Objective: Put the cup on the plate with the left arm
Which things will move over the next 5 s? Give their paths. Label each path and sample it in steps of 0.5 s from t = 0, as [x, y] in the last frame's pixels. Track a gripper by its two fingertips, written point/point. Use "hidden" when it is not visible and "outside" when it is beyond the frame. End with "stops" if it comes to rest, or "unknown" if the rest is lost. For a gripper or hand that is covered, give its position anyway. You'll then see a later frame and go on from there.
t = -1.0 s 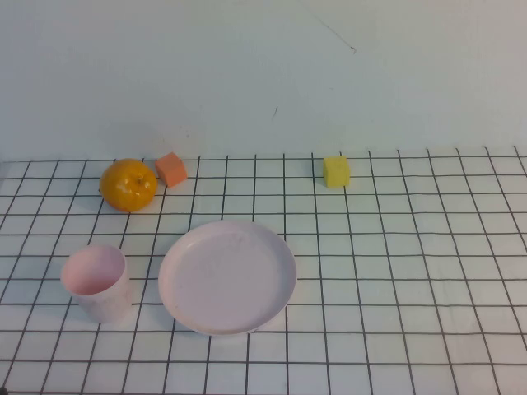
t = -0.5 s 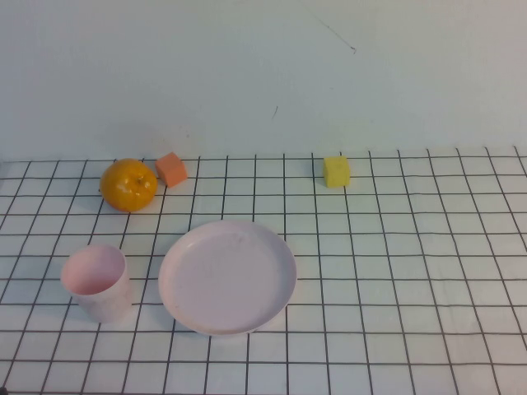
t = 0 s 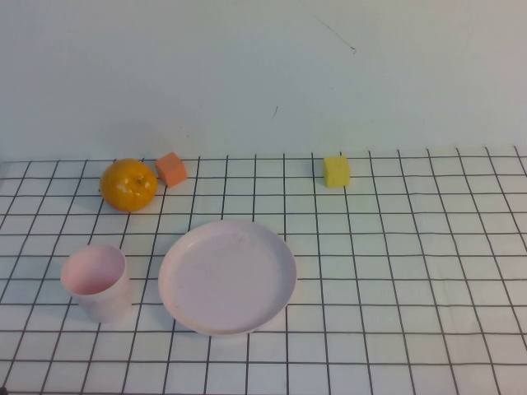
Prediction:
robot's left gripper: outside outside outside outside outside outside outside outside outside outside [0, 279]/[19, 279]

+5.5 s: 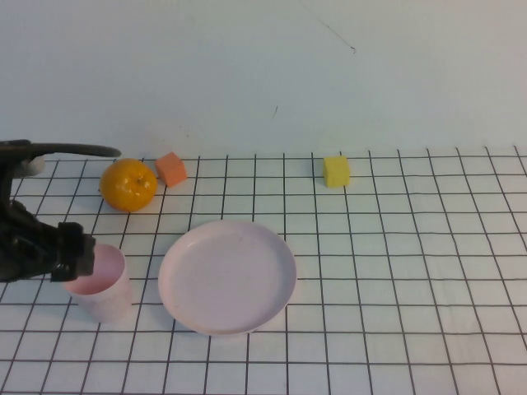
pink cup: [97, 283] [98, 283] [100, 283] [140, 275] [180, 267] [220, 259] stops
robot's left gripper: [33, 266]/[86, 265] [48, 265]/[95, 265] [75, 285]/[81, 285] [149, 248]/[150, 248] [204, 255]/[205, 255] [187, 237]/[224, 241] [135, 97]/[144, 99] [30, 50]/[30, 50] [34, 210]/[34, 210] [45, 305]/[46, 305] outside

